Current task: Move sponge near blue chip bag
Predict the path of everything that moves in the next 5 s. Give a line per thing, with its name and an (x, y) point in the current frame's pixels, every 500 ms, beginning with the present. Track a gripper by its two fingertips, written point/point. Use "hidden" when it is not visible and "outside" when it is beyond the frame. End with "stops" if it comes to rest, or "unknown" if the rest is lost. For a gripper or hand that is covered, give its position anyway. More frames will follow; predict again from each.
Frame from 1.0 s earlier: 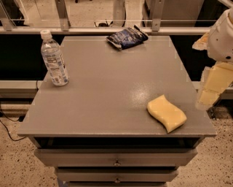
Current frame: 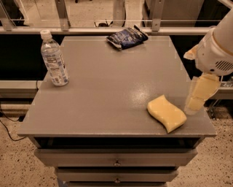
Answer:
yellow sponge: (167, 113) (167, 113) (167, 113) (167, 113) (165, 110) (163, 104) (158, 95) (160, 83) (159, 76) (160, 62) (155, 54)
robot gripper: (189, 112)/(185, 56) (178, 120)/(179, 71) (171, 124)/(178, 80) (165, 131)/(173, 91) (159, 126)/(169, 98) (155, 114)/(164, 99) (151, 103)/(159, 91) (154, 92)/(161, 79) (154, 85)/(161, 72) (155, 70)/(161, 59) (149, 61)/(155, 51)

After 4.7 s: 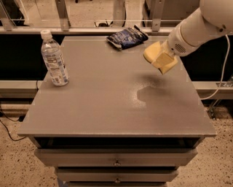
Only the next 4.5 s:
yellow sponge: (161, 57) (152, 52) (143, 47) (141, 47) (141, 47) (140, 47) (139, 50) (138, 53) stops
robot gripper: (155, 65)/(161, 54) (147, 59)/(152, 49) (139, 54)/(144, 45) (137, 54)/(142, 44) (136, 53)/(141, 44) (135, 53)/(141, 43) (135, 56)/(141, 41) (136, 59)/(142, 39) (143, 60)/(149, 38) (150, 60)/(155, 38)

